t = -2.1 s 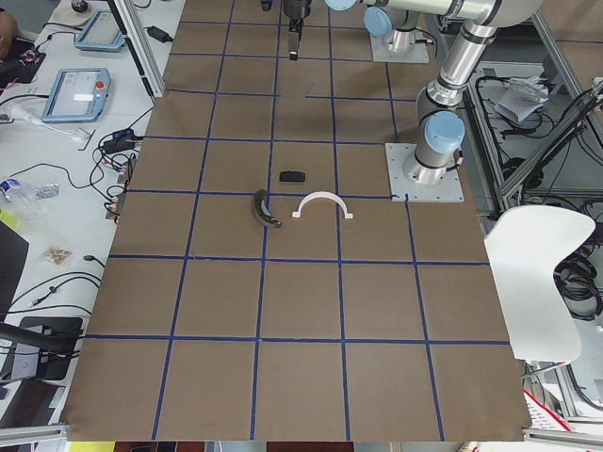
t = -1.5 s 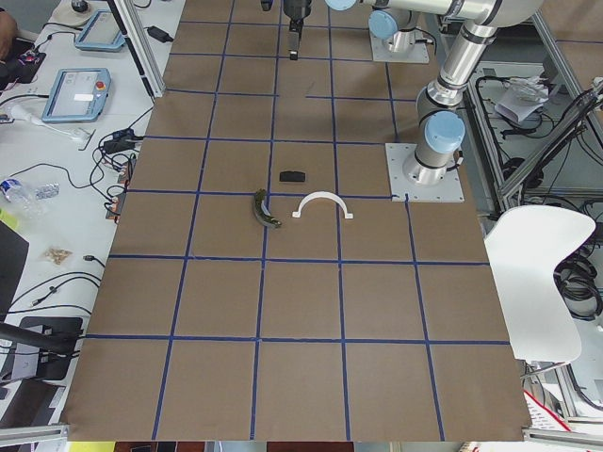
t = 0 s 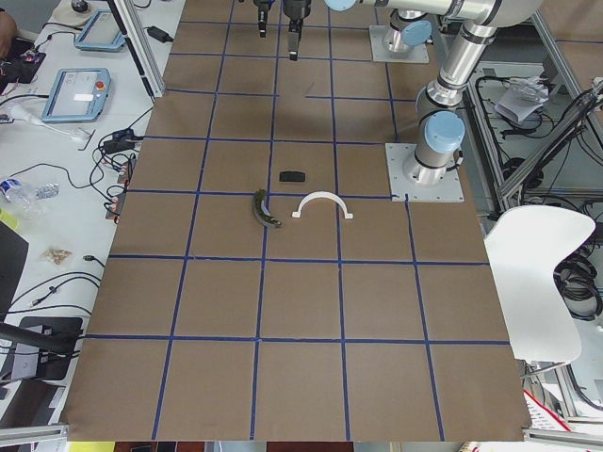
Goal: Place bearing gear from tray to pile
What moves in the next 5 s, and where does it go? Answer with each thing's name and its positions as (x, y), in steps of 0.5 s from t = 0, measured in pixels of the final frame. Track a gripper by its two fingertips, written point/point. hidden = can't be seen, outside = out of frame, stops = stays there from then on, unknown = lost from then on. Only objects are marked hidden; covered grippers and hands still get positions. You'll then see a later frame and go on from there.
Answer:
small black bearing gear: (263, 36) (269, 58) (275, 79) (275, 85) (276, 92) stops
robot's left gripper: (294, 61)/(297, 43) (294, 61)/(297, 43) (294, 61)/(297, 43) (294, 61)/(297, 43) (293, 62)/(297, 43) (280, 74)/(283, 55) (266, 81)/(270, 64) (266, 88)/(269, 72) (272, 99)/(274, 84) (273, 103)/(275, 89) (274, 99)/(274, 94)
robot's right gripper: (264, 36)/(265, 33) (268, 57)/(269, 53) (278, 80)/(278, 76) (283, 89)/(283, 83) (270, 74)/(271, 62) (260, 36)/(263, 22) (264, 5)/outside outside outside outside outside

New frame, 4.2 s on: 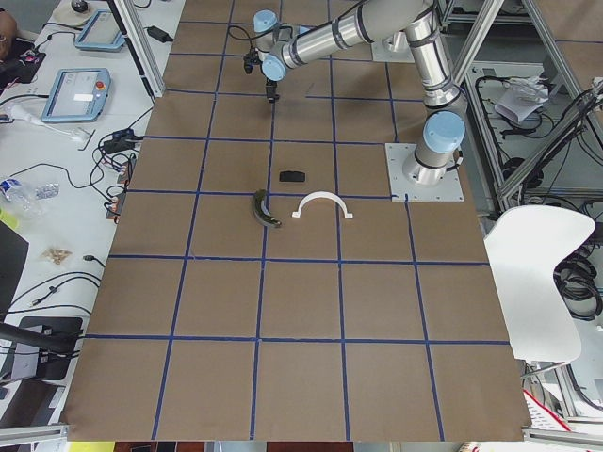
small black bearing gear: (276, 96) (276, 96) (272, 98) (266, 101) (262, 110) (271, 149) (278, 174) (284, 188) (286, 193) stops
robot's left gripper: (273, 102)/(275, 88) (274, 102)/(275, 91) (273, 97)/(274, 94) (266, 93)/(266, 90) (260, 110)/(261, 107) (269, 151)/(271, 147) (283, 184)/(285, 180) (285, 192)/(287, 186) (273, 167)/(279, 147) (258, 87)/(265, 68) (275, 65)/(282, 47)
robot's right gripper: outside outside outside outside outside outside outside outside outside (260, 23)/(261, 20) (265, 51)/(266, 49)

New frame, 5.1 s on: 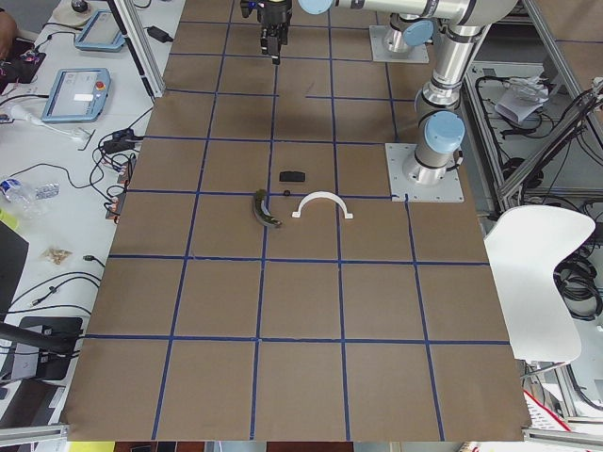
robot's left gripper: (277, 65)/(284, 47) (283, 65)/(289, 46) (283, 65)/(289, 46) (283, 65)/(289, 46) (283, 65)/(289, 46) (283, 67)/(289, 48) (282, 67)/(288, 48) (278, 68)/(282, 49) (266, 68)/(269, 50) (255, 73)/(259, 57) (253, 80)/(256, 65)
robot's right gripper: (266, 54)/(267, 51) (273, 64)/(274, 61) (270, 62)/(272, 52) (258, 36)/(261, 25) outside outside outside stops

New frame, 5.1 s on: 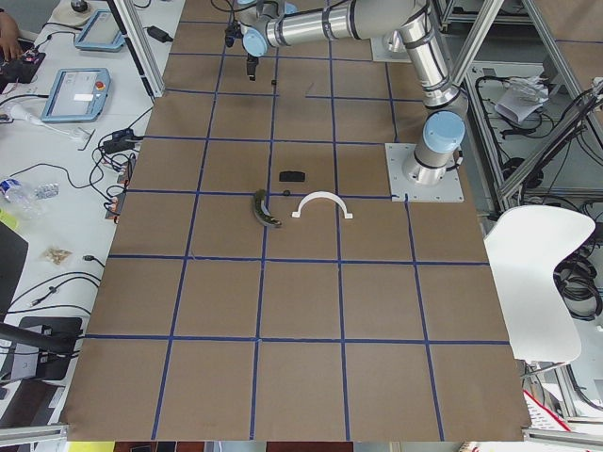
small black bearing gear: (273, 82) (273, 82) (273, 82) (272, 81) (267, 81) (258, 89) (261, 112) (276, 150) (287, 178) (293, 185) (295, 187)
robot's left gripper: (253, 80)/(256, 65) (264, 87)/(267, 73) (274, 89)/(278, 76) (275, 86)/(276, 81) (267, 82)/(268, 79) (258, 90)/(259, 86) (256, 109)/(257, 104) (274, 149)/(276, 144) (292, 185)/(295, 180) (296, 189)/(300, 181) (281, 182)/(291, 163)

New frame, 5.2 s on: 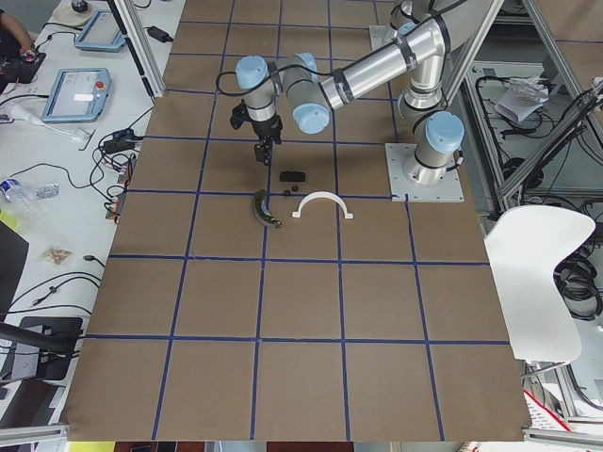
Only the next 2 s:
robot's left gripper: (269, 163)/(278, 143) (260, 97)/(264, 78) (266, 75)/(269, 57) (271, 69)/(274, 50) (273, 69)/(276, 50)

